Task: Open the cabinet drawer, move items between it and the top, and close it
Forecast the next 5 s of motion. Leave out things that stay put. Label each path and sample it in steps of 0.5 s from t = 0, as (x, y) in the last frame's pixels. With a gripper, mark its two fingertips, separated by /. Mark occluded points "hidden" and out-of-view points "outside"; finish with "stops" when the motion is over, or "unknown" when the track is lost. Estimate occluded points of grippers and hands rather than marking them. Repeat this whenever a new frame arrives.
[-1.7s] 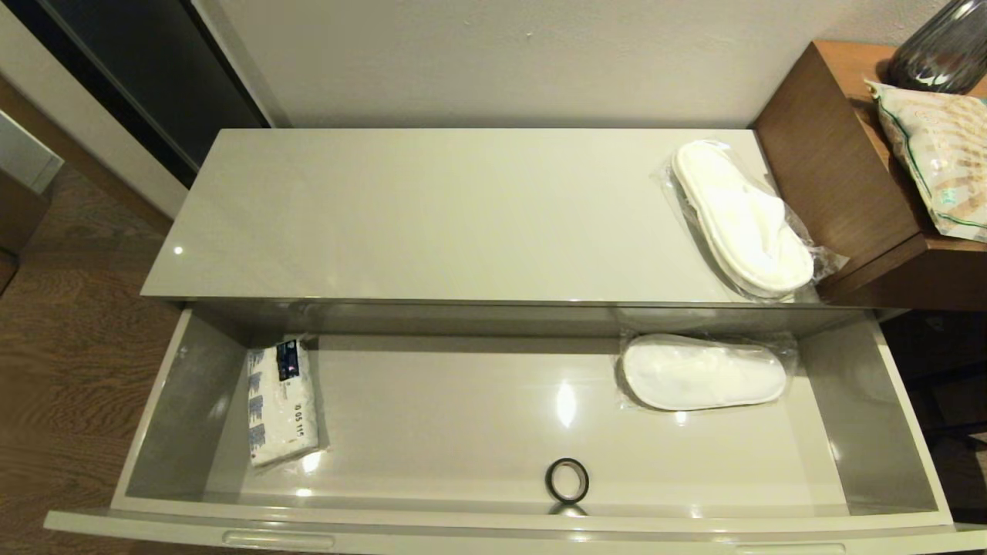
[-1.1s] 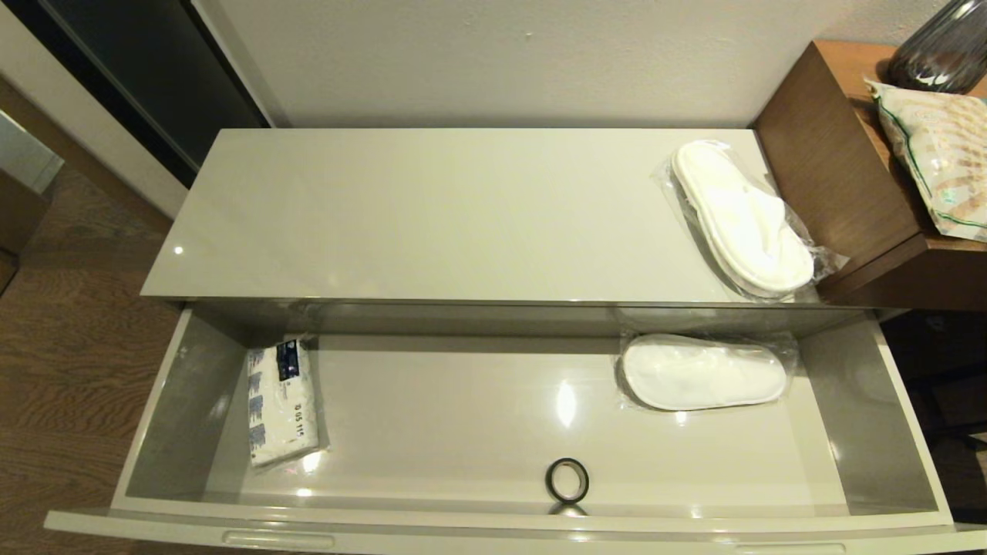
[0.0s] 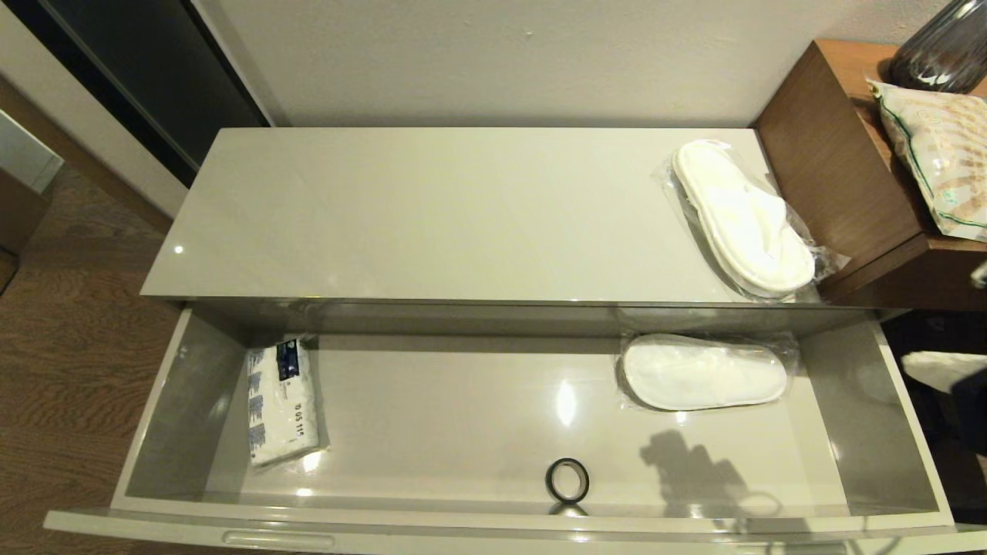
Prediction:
wrapped white slippers: (746, 220) (746, 220) (746, 220) (746, 220) (746, 220) (747, 220) (756, 219) (811, 224) (813, 331) (789, 427) (775, 434)
right gripper: (904, 362)/(975, 277) (812, 318)/(880, 251) (720, 273)/(785, 224) (714, 261)/(769, 223) (722, 254)/(764, 227) (732, 246)/(758, 230) (750, 241)/(768, 229) (814, 253)/(831, 238) (841, 367)/(856, 351) (829, 464)/(843, 447) (794, 461)/(810, 446)

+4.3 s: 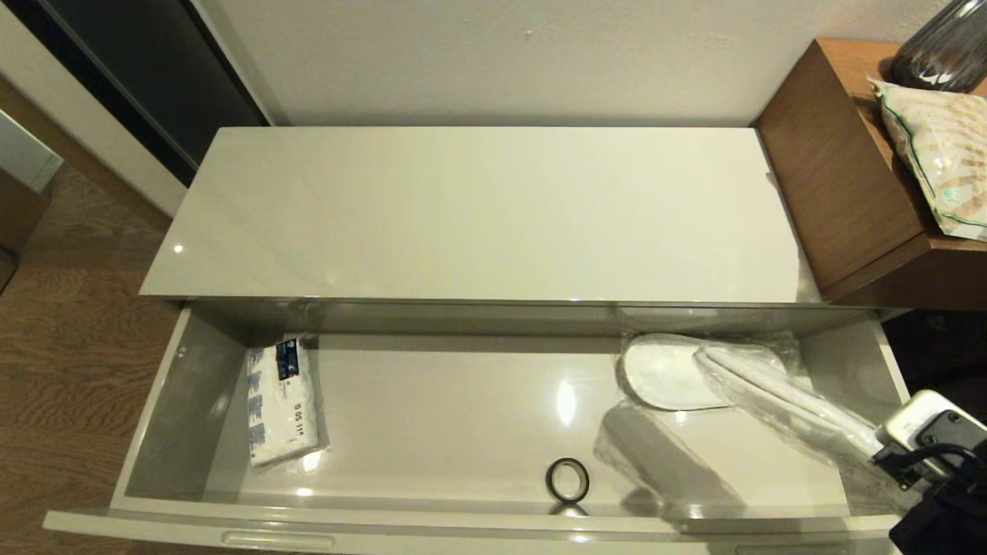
wrapped white slippers: (805, 419) (762, 440) (802, 422) (773, 430) (744, 437) (728, 440) (734, 441) (746, 438) (746, 429) (746, 421) (745, 420)
wrapped white slippers: (705, 372) (705, 372) (705, 372) (682, 378) (660, 385) (638, 387) (638, 388) (657, 386) stops
right gripper: (851, 459)/(865, 442) (789, 470)/(805, 453) (804, 442)/(822, 430) (772, 450)/(791, 440) (740, 458)/(760, 449) (726, 461)/(746, 452) (732, 461)/(752, 452) (743, 455)/(764, 445) (743, 446)/(766, 435) (743, 437)/(768, 424) (752, 427)/(787, 410)

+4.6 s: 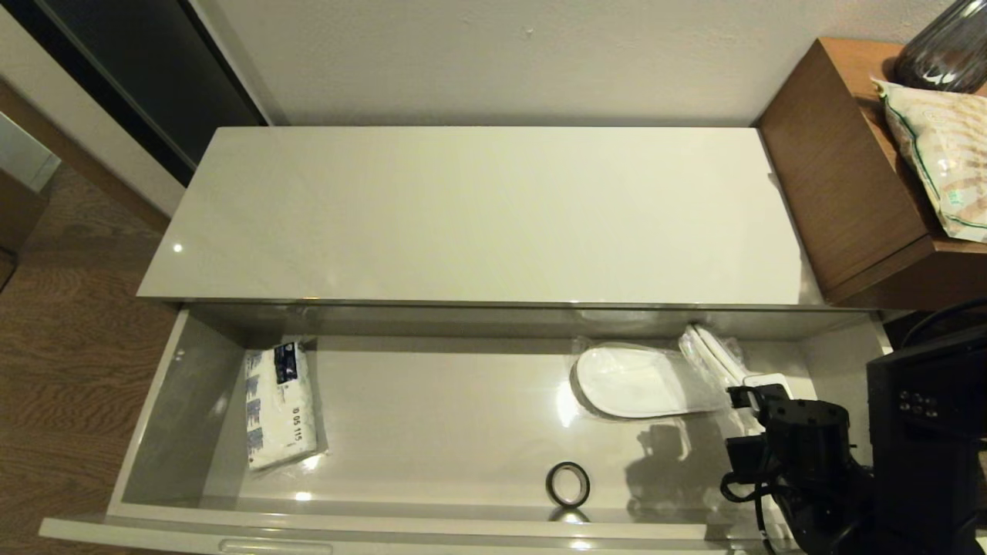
right gripper: (743, 435)/(768, 422) (754, 425)/(792, 407) (765, 416)/(816, 392) (781, 400)/(844, 370) (858, 299)/(924, 251) outside outside outside outside outside outside

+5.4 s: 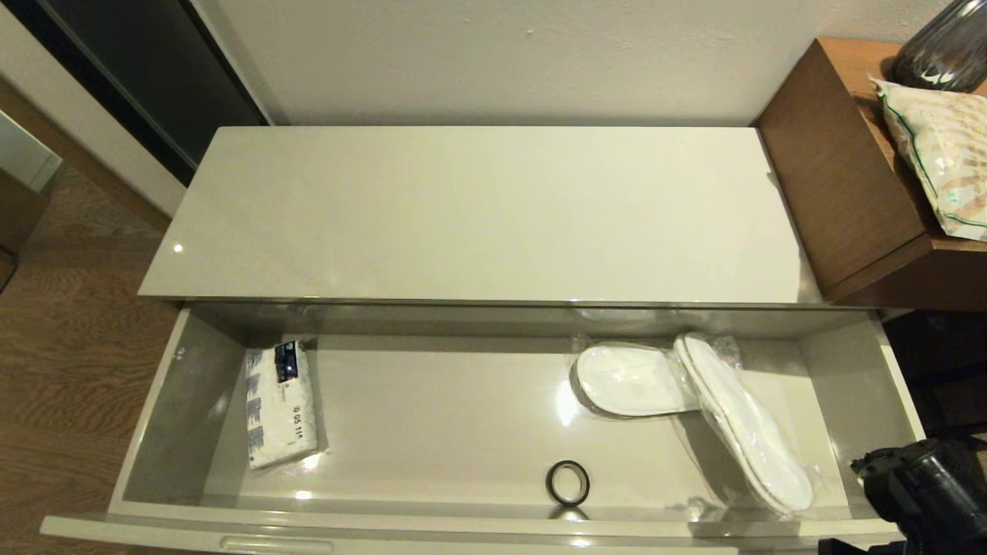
white tissue pack: (281, 405) (292, 365) (303, 324) (311, 291) hidden hidden hidden hidden hidden hidden hidden
wrapped white slippers: (745, 424) (736, 382) (727, 340) (720, 307) hidden hidden hidden hidden hidden hidden hidden
glossy cabinet drawer: (527, 435) (527, 398) (526, 361) (526, 328) (526, 311) stops
right gripper: (819, 553)/(871, 547) (795, 492)/(843, 482) (770, 429)/(814, 417) (755, 371)/(795, 356) (774, 330)/(811, 310) (905, 382)/(935, 375) outside outside outside outside outside

